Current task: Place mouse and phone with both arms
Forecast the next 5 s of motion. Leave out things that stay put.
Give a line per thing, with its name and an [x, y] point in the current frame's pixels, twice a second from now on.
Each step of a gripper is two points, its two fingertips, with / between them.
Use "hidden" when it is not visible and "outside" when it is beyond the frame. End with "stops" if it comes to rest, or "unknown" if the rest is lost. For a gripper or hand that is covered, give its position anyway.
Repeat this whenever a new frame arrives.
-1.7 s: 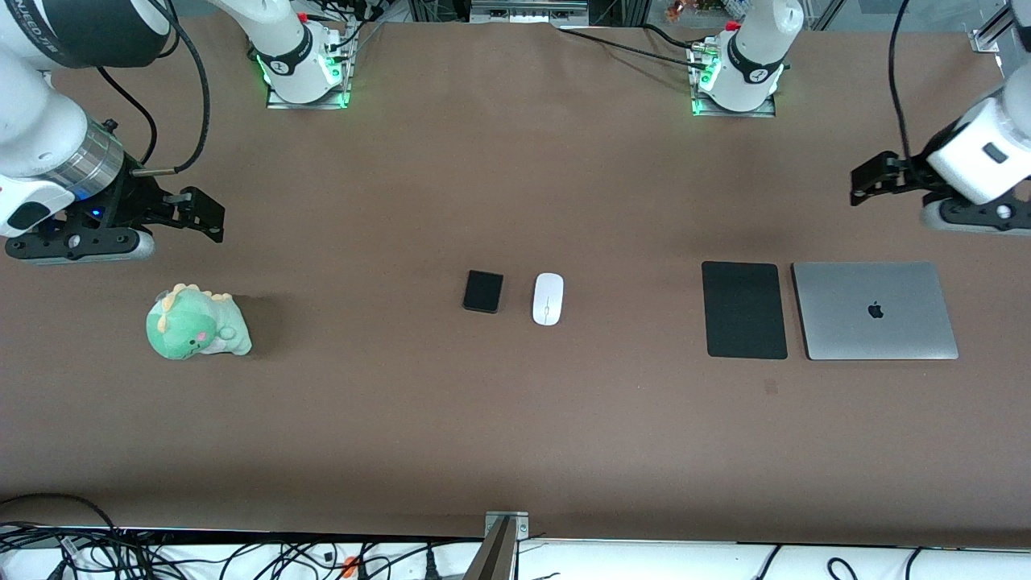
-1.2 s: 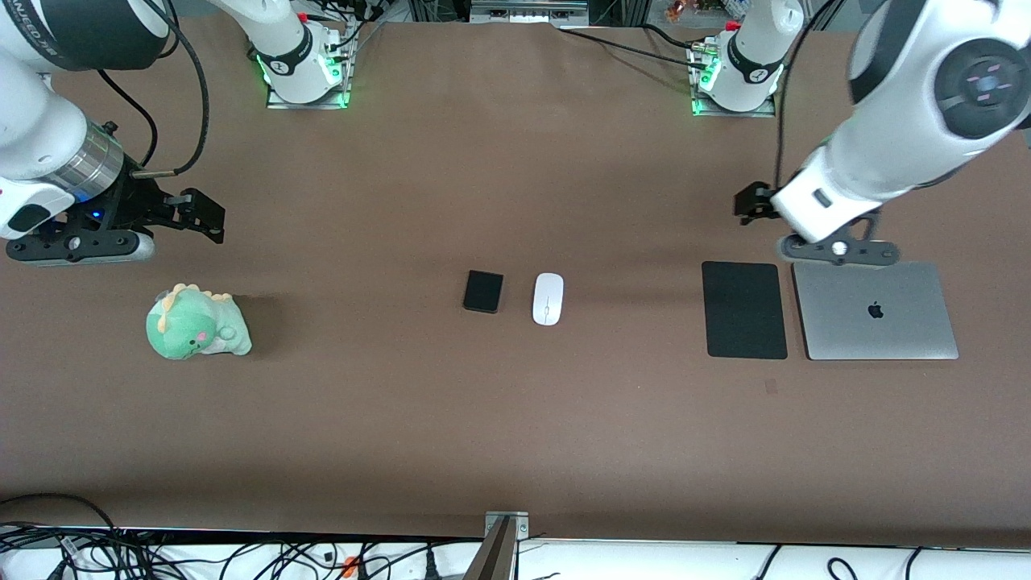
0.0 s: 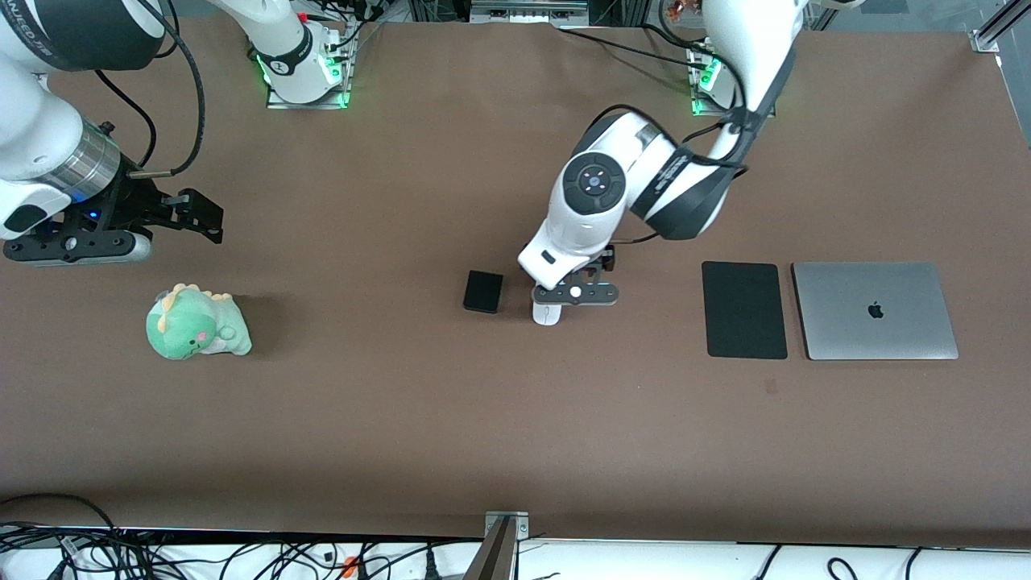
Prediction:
robot's left gripper: [538, 271]/[587, 271] [521, 288]/[565, 291] [524, 293]/[566, 297] [524, 296]/[566, 299] [525, 298]/[564, 300] [529, 299]/[561, 300] [532, 300]/[558, 301] [538, 304]/[566, 304] [580, 319]/[610, 316] [648, 329]/[679, 323] [694, 325]/[724, 321]
robot's right gripper: [153, 242]/[217, 238] [154, 242]/[218, 238] [156, 242]/[219, 239] [173, 248]/[233, 246] [175, 248]/[235, 246] [176, 248]/[235, 246] [177, 248]/[236, 246] [177, 248]/[236, 246] [182, 248]/[241, 246] [253, 262]/[305, 267] [353, 279]/[400, 293]

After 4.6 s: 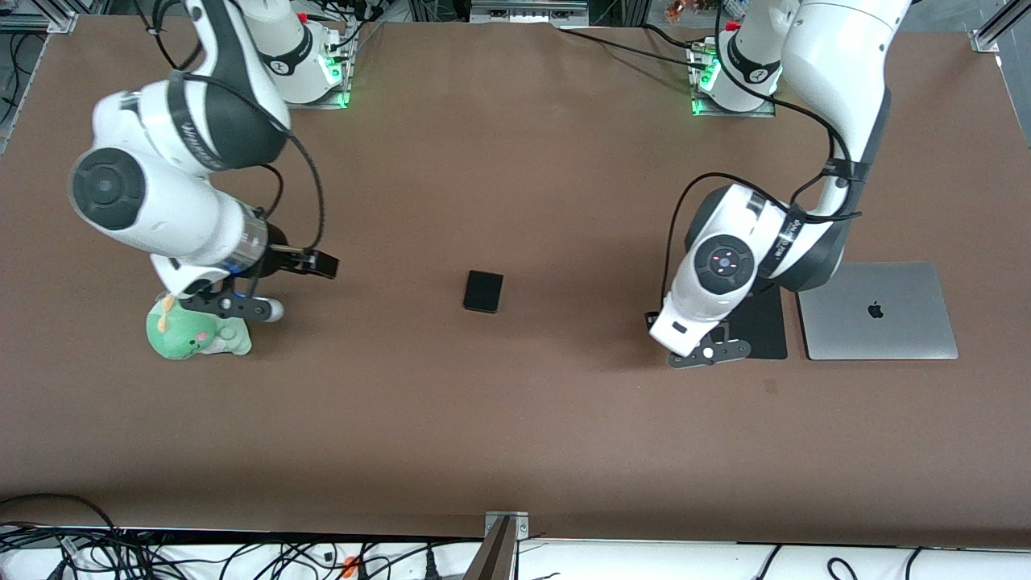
small black phone: [483, 292] [483, 292] [483, 292] [483, 292] [483, 292] [483, 292] hidden hidden hidden [290, 329] [290, 329]
robot's left gripper: [661, 329]/[692, 324] [700, 323]/[730, 320] [723, 316]/[752, 315] [730, 314]/[758, 312] [733, 312]/[761, 311] [733, 312]/[761, 313] [728, 312]/[762, 313] [733, 320]/[777, 319] [759, 312]/[809, 308] [819, 295]/[877, 284] [875, 284]/[938, 269]
robot's right gripper: [276, 265]/[327, 272] [378, 283]/[424, 298] [446, 285]/[488, 300] [459, 284]/[500, 293] [460, 286]/[500, 292] [461, 289]/[500, 294] [456, 293]/[490, 296] [397, 313]/[433, 310] [311, 327]/[347, 323] [277, 328]/[312, 324] [268, 328]/[310, 326]

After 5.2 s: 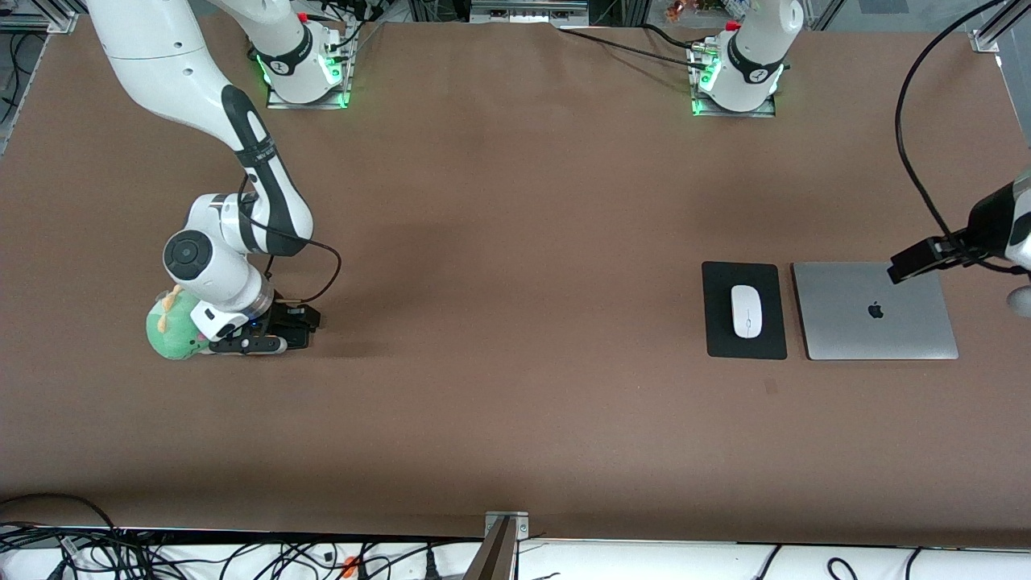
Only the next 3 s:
robot's left gripper: [893, 276]/[957, 260] [902, 248]/[970, 232] [902, 228]/[973, 214] [881, 212]/[951, 201] [870, 208]/[938, 197] [861, 209]/[929, 199] [853, 207]/[921, 201]
robot's right gripper: [270, 328]/[312, 328] [256, 323]/[300, 323] [192, 284]/[240, 285] [135, 274]/[187, 278] [91, 247]/[151, 252] [66, 227]/[130, 233] [68, 227]/[132, 233]

